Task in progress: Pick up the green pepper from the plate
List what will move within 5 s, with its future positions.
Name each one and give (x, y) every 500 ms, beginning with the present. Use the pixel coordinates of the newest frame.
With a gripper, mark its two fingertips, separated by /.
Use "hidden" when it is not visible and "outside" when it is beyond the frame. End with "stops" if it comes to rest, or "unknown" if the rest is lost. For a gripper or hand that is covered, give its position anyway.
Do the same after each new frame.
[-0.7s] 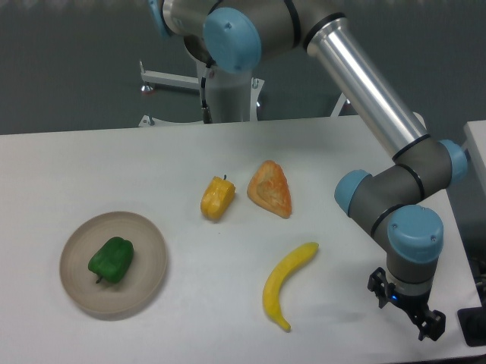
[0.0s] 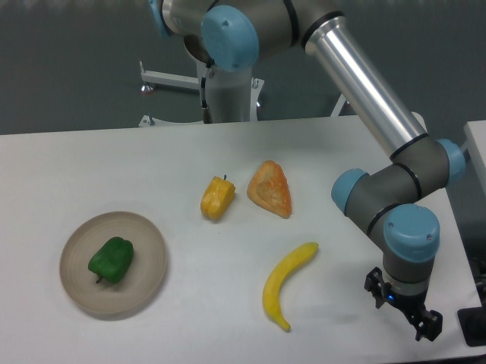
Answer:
green pepper: (112, 259) (112, 259) (112, 259) (112, 259) (112, 259) (112, 259) (110, 260) (117, 261) (170, 258) (226, 256) (290, 255)
gripper: (419, 335)/(382, 306) (409, 330)/(371, 301) (317, 296)/(275, 273) (205, 259)/(162, 243) (143, 250)/(101, 235) (128, 257)/(90, 242) (129, 261)/(91, 246) (114, 259)/(102, 254) (137, 257)/(125, 251) (244, 254)/(233, 247) (315, 255)/(305, 247)

